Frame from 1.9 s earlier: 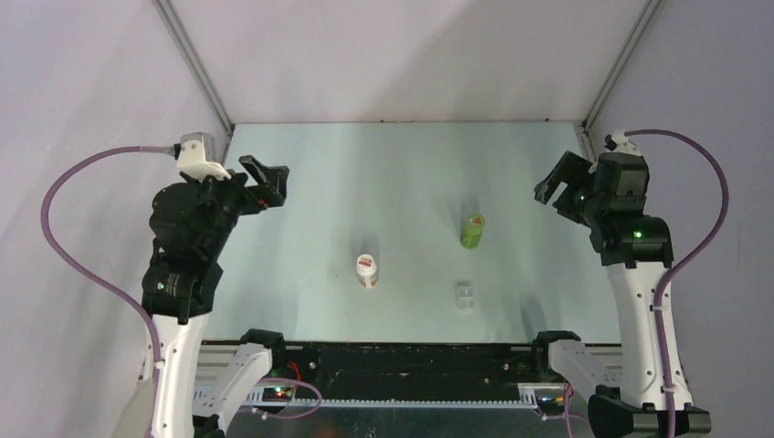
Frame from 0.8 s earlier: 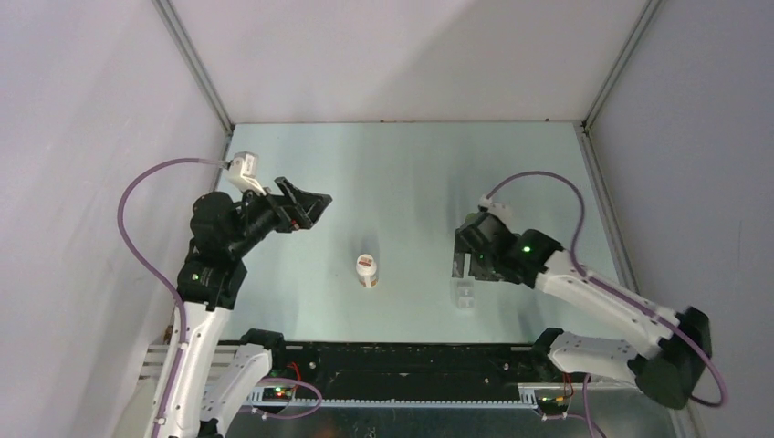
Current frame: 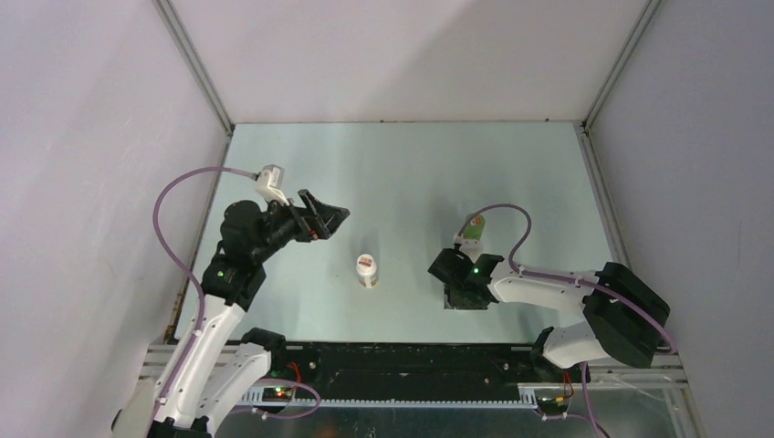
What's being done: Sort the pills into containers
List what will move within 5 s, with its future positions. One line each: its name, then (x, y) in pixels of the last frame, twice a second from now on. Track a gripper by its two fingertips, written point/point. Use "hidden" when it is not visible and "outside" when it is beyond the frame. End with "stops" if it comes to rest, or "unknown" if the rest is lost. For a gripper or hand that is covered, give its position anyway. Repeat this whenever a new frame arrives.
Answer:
clear plastic pill box: hidden hidden hidden (453, 295) (437, 275) (422, 254) (418, 249) stops
robot's left gripper: (323, 211)/(347, 210) (327, 216)/(350, 213) (335, 220)/(358, 217) (351, 226)/(373, 222) (396, 237)/(415, 235) (409, 239)/(421, 234) (417, 242)/(419, 240) (417, 244)/(420, 243) (416, 246)/(419, 246) (418, 243)/(421, 242) (389, 239)/(412, 235)
robot's right gripper: (453, 304)/(471, 304) (452, 301)/(477, 305) (459, 302)/(475, 306) (444, 291)/(460, 292) (414, 265)/(428, 261) (413, 257)/(426, 251) (414, 256)/(426, 251) (422, 250)/(435, 246) (439, 245)/(446, 244) (432, 248)/(437, 247) (432, 246)/(432, 246)

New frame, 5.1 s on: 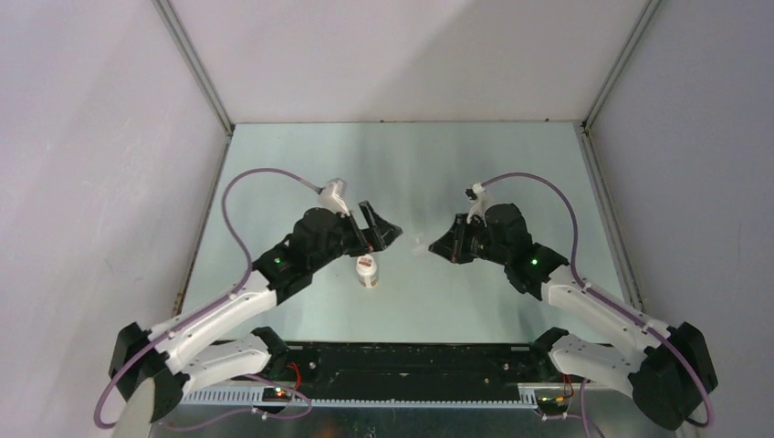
clear plastic pill box: (421, 246) (415, 259) stops
green pill bottle: hidden hidden hidden (472, 232) (472, 232) (469, 232) (465, 233) (433, 219) (422, 228) (422, 232) (418, 212)
green bottle cap: hidden hidden hidden (475, 221) hidden hidden hidden hidden (435, 218) (434, 220) (429, 199)
robot's left gripper: (374, 234)/(400, 229) (333, 232)/(362, 226) (326, 241)/(355, 238) (319, 242)/(349, 240) (319, 244)/(349, 243) (321, 245)/(351, 244) (325, 244)/(355, 247) (366, 217)/(391, 237) (404, 213)/(417, 243) (422, 244)/(424, 260) (419, 222)/(427, 237)
robot's right gripper: (431, 247)/(431, 247) (424, 261)/(424, 261) (425, 240)/(447, 239) (472, 219)/(506, 226) (465, 220)/(493, 223) (464, 221)/(485, 224) (461, 227)/(479, 230) (434, 209)/(452, 209) (425, 228)/(438, 223) (426, 235)/(435, 226) (411, 218)/(433, 211)

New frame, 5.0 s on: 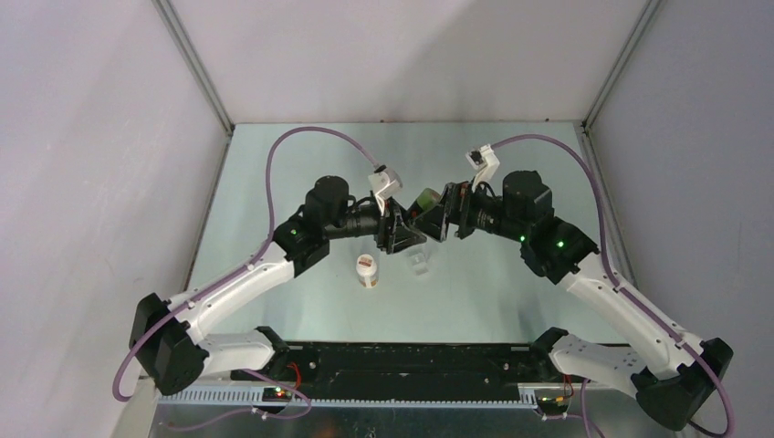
green pill bottle: (418, 212) (415, 208) (429, 225) (425, 218) (421, 210) (417, 205) (426, 214) (425, 218) (424, 208) stops
robot's left gripper: (419, 223)/(427, 237) (416, 217)/(425, 230) (429, 237)/(432, 251) (422, 226)/(428, 241) (417, 214)/(425, 227) (416, 214)/(425, 227) (424, 223)/(429, 239) (423, 226)/(428, 242) (419, 213)/(426, 228) stops
robot's right gripper: (412, 221)/(434, 212) (418, 193)/(427, 192) (438, 221)/(439, 208) (425, 208)/(441, 191) (412, 197)/(431, 198) (424, 188)/(435, 190) (435, 206)/(441, 197) (426, 194)/(443, 187) (426, 188)/(438, 191) (438, 197)/(445, 192) (433, 190)/(448, 178)

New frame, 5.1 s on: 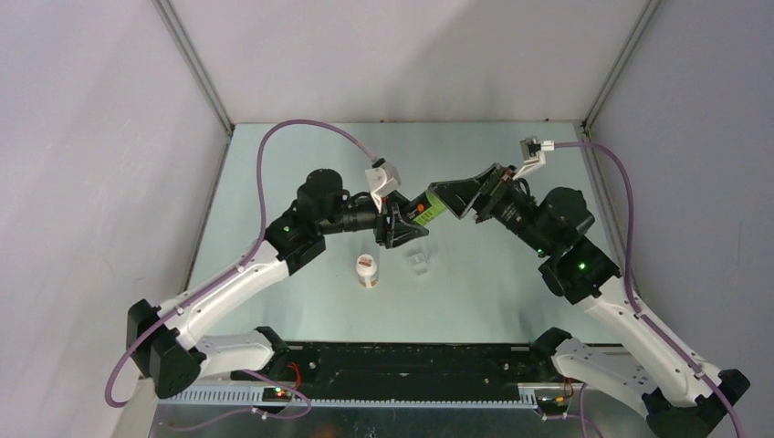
green pill bottle: (426, 208) (420, 197) (424, 195) (430, 196) (430, 191) (433, 193) (435, 202) (435, 207) (436, 214) (433, 222) (429, 216)
green bottle cap: (438, 195) (432, 183) (436, 181) (443, 183) (444, 177) (448, 179) (450, 188) (450, 195) (451, 202) (450, 213) (445, 205)
robot's left gripper: (422, 211)/(428, 228) (416, 205)/(425, 220) (418, 202)/(427, 217) (430, 209)/(434, 225) (428, 198)/(435, 214) (432, 197)/(438, 213) (435, 213)/(438, 229) (433, 207)/(438, 223) (435, 211)/(439, 227) (432, 229)/(431, 246) (429, 221)/(431, 237)
robot's right gripper: (432, 183)/(449, 182) (429, 180)/(442, 187) (434, 184)/(441, 185) (448, 200)/(449, 180) (428, 176)/(447, 171) (442, 177)/(453, 177) (442, 206)/(454, 182) (438, 185)/(452, 188) (444, 193)/(454, 191) (443, 226)/(450, 200) (439, 203)/(451, 199)

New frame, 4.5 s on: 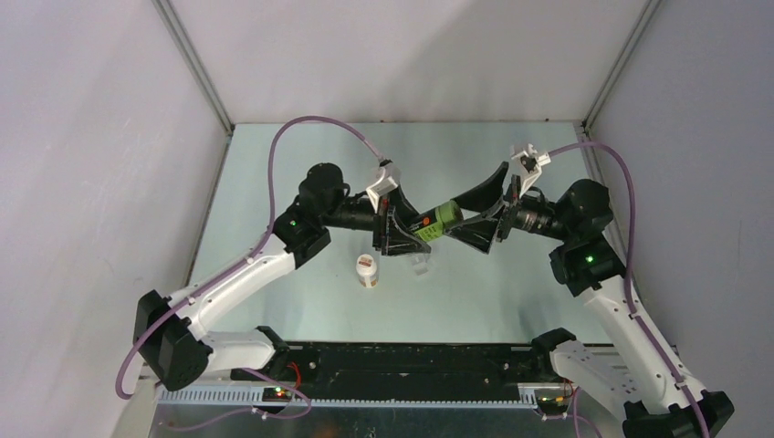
green pill bottle: (433, 223) (429, 216) (428, 220) (426, 232) (419, 241) (408, 248) (393, 254) (382, 260) (398, 265) (405, 274) (409, 279)
green bottle cap: (450, 213) (445, 205) (445, 210) (453, 215) (472, 214) (484, 220) (486, 227) (489, 233) hidden hidden (480, 270)
white pill bottle: (366, 270) (366, 270) (366, 270) (366, 270) (366, 270) hidden hidden hidden (352, 260) stops
robot's left gripper: (432, 229)/(431, 246) (429, 221)/(431, 237) (427, 221)/(430, 237) (423, 240)/(422, 258) (415, 238)/(418, 254) (407, 276)/(415, 289) (385, 273)/(397, 282) (377, 263)/(391, 270) (393, 269)/(406, 278) (397, 280)/(408, 290) (400, 285)/(411, 296)
robot's right gripper: (444, 226)/(449, 201) (439, 203)/(451, 199) (443, 205)/(450, 201) (455, 231)/(457, 212) (468, 190)/(480, 188) (482, 233)/(496, 238) (484, 230)/(499, 236) (486, 233)/(500, 239) (477, 251)/(493, 256) (473, 265)/(490, 268) (467, 258)/(495, 263)

